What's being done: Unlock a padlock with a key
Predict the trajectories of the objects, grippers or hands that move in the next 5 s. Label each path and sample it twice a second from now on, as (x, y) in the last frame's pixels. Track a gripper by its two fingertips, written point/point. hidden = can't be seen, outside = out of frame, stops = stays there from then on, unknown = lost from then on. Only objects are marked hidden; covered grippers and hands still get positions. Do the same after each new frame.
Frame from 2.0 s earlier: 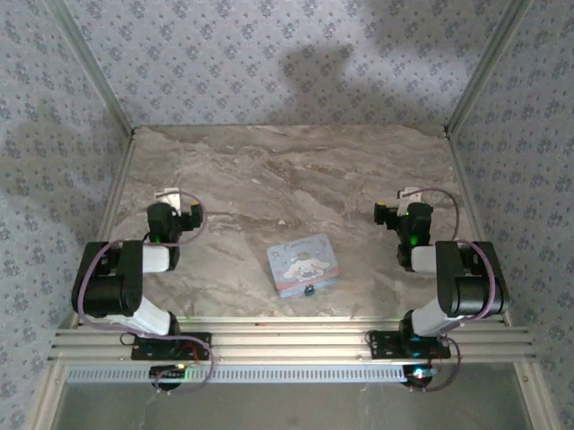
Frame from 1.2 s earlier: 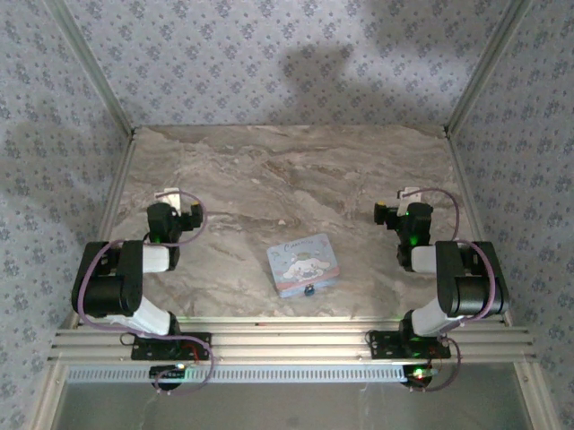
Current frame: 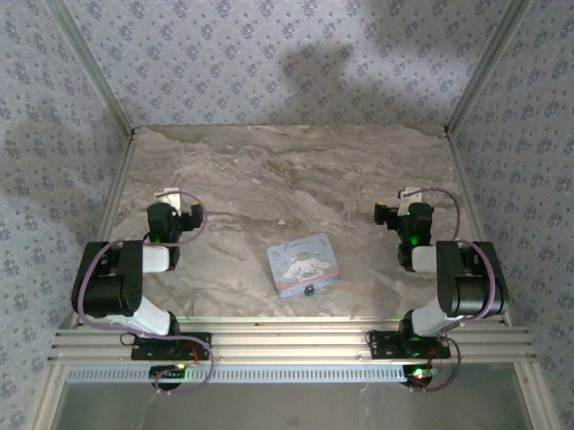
light blue cartoon tin box: (303, 265) (303, 265) (303, 265) (299, 247) (294, 229) (291, 215) stops
small metal padlock: (309, 290) (309, 290) (309, 290) (302, 271) (294, 253) (288, 238) stops
robot's left gripper: (163, 206)/(193, 204) (167, 186)/(190, 181) (249, 243)/(268, 242) (264, 267)/(280, 264) (273, 242)/(283, 239) (261, 207)/(281, 204) (208, 216)/(232, 208) (143, 267)/(163, 246) (135, 266)/(148, 251) (137, 265)/(151, 250) (139, 265)/(147, 256)
robot's right gripper: (383, 202)/(414, 202) (381, 186)/(410, 188) (333, 220)/(360, 221) (320, 257)/(347, 259) (310, 249)/(331, 254) (296, 216)/(320, 223) (304, 210)/(330, 218) (294, 213)/(321, 220) (287, 213)/(314, 218) stops

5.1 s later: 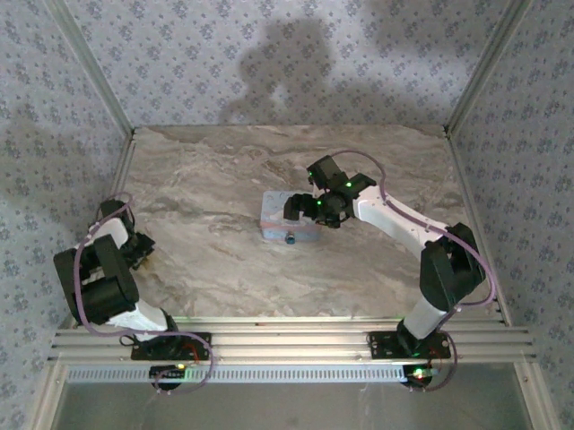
robot's left gripper: (140, 263)/(145, 257) (168, 239)/(168, 239) (224, 213)/(224, 213) (265, 192)/(265, 192) (267, 184)/(267, 184) (263, 181)/(263, 181) (260, 179)/(260, 179) (247, 192)/(247, 192) (245, 194)/(245, 194) stops
robot's right gripper: (289, 216)/(316, 221) (297, 219)/(325, 225) (323, 216)/(349, 226) (322, 191)/(337, 200) (289, 193)/(296, 193) (273, 198)/(280, 197) (266, 194)/(273, 193) (264, 209)/(278, 201) (243, 220)/(257, 206) (240, 212)/(251, 200) (250, 201)/(250, 201)

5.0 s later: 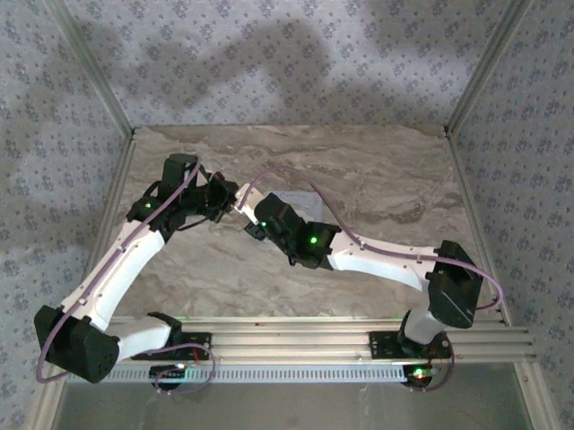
small silver keys on a ring: hidden hidden (270, 218) (273, 218) (275, 223) (275, 223) (275, 208) (280, 185) (281, 193) (281, 193) (280, 188)
robot's left gripper: (242, 194)/(242, 194) (230, 202)/(240, 188) (239, 202)/(250, 213) (260, 210)/(265, 224) (270, 216)/(272, 226) (272, 224)/(272, 224) (263, 201)/(263, 201) (272, 185)/(272, 185) (276, 186)/(276, 186) (276, 188)/(276, 188) (259, 196)/(266, 201)
robot's right gripper: (250, 202)/(250, 201) (260, 201)/(260, 201) (274, 216)/(274, 216) (278, 222)/(278, 222) (278, 227)/(278, 227) (278, 228)/(280, 224) (305, 192)/(320, 188) (287, 180)/(296, 179) (280, 182)/(283, 182) stops

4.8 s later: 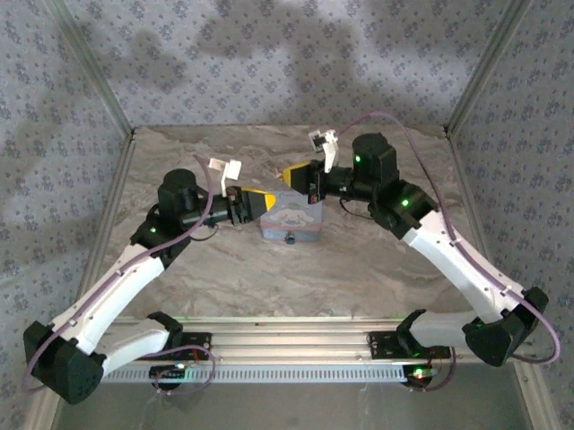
small silver keys on a ring: (279, 176) (281, 208) (276, 204) (277, 205) (277, 205) (277, 205) (277, 205) (276, 201) (262, 202) (252, 213) (254, 222)
robot's left gripper: (266, 195)/(272, 197) (264, 196)/(268, 202) (270, 196)/(271, 199) (275, 202)/(275, 204) (274, 199)/(276, 204) (273, 199)/(275, 203) (274, 199)/(274, 201) (272, 200)/(272, 200) (256, 202)/(256, 202) (246, 211)/(246, 211) (249, 225)/(249, 225)
robot's right gripper: (284, 173)/(284, 173) (280, 195)/(280, 195) (278, 194)/(278, 194) (277, 193)/(277, 193) (277, 194)/(277, 194) (276, 195)/(276, 195) (275, 196)/(275, 196) (275, 197)/(280, 191) (322, 176)/(337, 178) (312, 215)/(327, 218) (313, 221)/(328, 225)

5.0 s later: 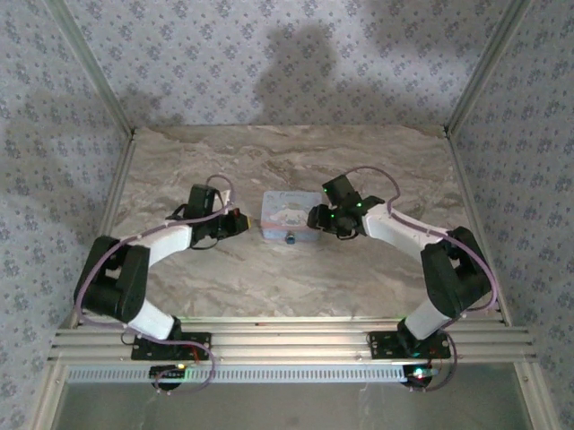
light blue cartoon tin box: (291, 216) (300, 208) (302, 208) (302, 208) (302, 208) (302, 208) (302, 207) (301, 205) (299, 205) (299, 208) (303, 214)
small metal padlock: (290, 238) (298, 230) (299, 230) hidden hidden hidden hidden hidden hidden hidden hidden
small silver keys on a ring: (254, 222) (268, 215) (258, 214) (247, 237) (246, 248) (247, 251) (248, 252) (248, 254) (250, 256) (258, 253) (263, 256)
robot's left gripper: (249, 224)/(249, 224) (268, 215)/(268, 215) (257, 214)/(257, 214) (240, 242)/(241, 242) (242, 250)/(242, 250) (243, 253)/(243, 253) (243, 254)/(243, 254) (244, 255)/(244, 255) (245, 258)/(245, 258) (253, 251)/(253, 251) (261, 258)/(261, 258)
robot's right gripper: (313, 221)/(328, 225) (317, 214)/(331, 218) (323, 207)/(341, 211) (291, 242)/(309, 242) (290, 239)/(307, 241) (290, 233)/(305, 235) (291, 231)/(304, 232) (294, 228)/(303, 229) (290, 230)/(295, 230) (290, 228)/(294, 229) (301, 241)/(305, 241)

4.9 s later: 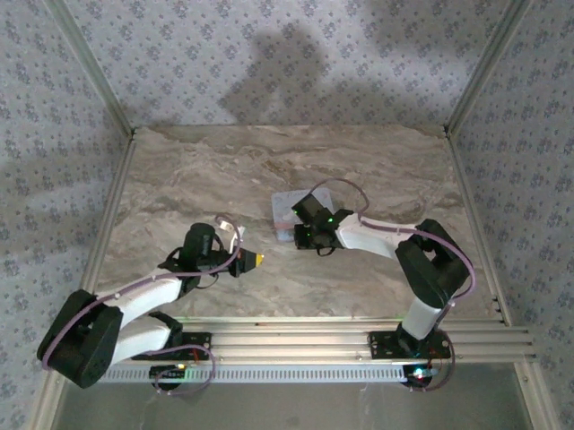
small silver keys on a ring: (264, 256) (263, 257) (262, 257) (261, 258) (261, 258) (268, 256) (275, 254) (283, 246) (287, 239) stops
robot's left gripper: (260, 257)/(260, 257) (261, 257)/(261, 257) (258, 258)/(258, 258) (258, 259)/(258, 259) (257, 259)/(257, 260) (262, 257)/(262, 257) (272, 258)/(272, 258) (280, 247)/(280, 247) (284, 241)/(284, 241) stops
robot's right gripper: (300, 239)/(304, 239) (301, 241)/(310, 240) (298, 235)/(310, 235) (299, 236)/(310, 236) (299, 236)/(304, 235) (291, 236)/(296, 236) (291, 232)/(296, 233) stops

